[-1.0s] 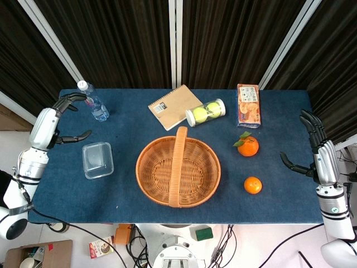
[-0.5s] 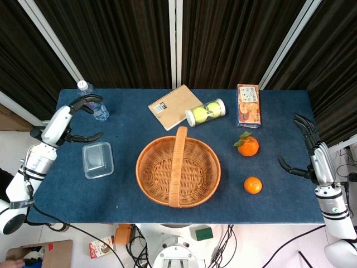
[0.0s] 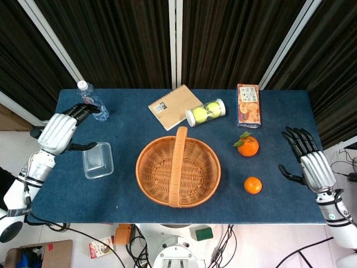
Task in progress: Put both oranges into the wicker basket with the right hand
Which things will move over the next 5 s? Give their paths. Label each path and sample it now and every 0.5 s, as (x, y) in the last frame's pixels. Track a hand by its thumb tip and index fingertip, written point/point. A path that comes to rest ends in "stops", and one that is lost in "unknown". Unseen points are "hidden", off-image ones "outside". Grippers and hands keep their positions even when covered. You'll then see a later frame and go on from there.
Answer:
small orange: (253, 185) (253, 185) (253, 185) (251, 184) (233, 173) (190, 172) (169, 170) (164, 172) stops
left robot hand: (96, 143)/(101, 111) (82, 155)/(86, 123) (79, 157)/(82, 125) (77, 158)/(79, 126) (73, 158)/(75, 126) (66, 156)/(68, 124) (62, 155)/(62, 123) (59, 156)/(59, 123) (63, 158)/(64, 126) (68, 158)/(70, 127) (68, 158)/(71, 127)
right robot hand: (279, 165)/(281, 132) (277, 195)/(269, 166) (260, 195)/(249, 171) (253, 192)/(246, 174) (236, 182)/(227, 163) (197, 181)/(182, 163) (177, 176)/(160, 160) (171, 173)/(154, 158) (198, 172)/(181, 151) (249, 160)/(241, 130) (265, 157)/(260, 126)

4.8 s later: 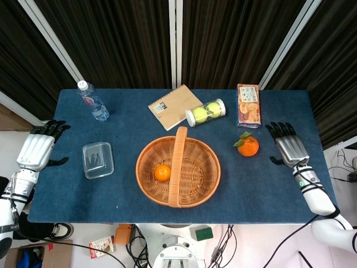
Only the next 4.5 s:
large orange with leaves: (248, 146) (247, 146) (245, 145) (244, 144) (238, 146) (223, 159) (192, 174) (185, 173) stops
left robot hand: (69, 158)/(71, 127) (68, 158)/(70, 127) (66, 158)/(68, 127) (65, 159)/(68, 128) (66, 159)/(68, 128) (65, 160)/(68, 128) (58, 161)/(59, 129) (55, 160)/(55, 129) (55, 161)/(55, 129) (44, 185)/(42, 154)
right robot hand: (270, 157)/(266, 125) (256, 158)/(249, 127) (248, 157)/(241, 128) (246, 154)/(241, 130) (240, 156)/(235, 134) (227, 168)/(216, 146) (199, 181)/(184, 162) (197, 180)/(182, 161) (233, 171)/(220, 143) (298, 181)/(299, 148)

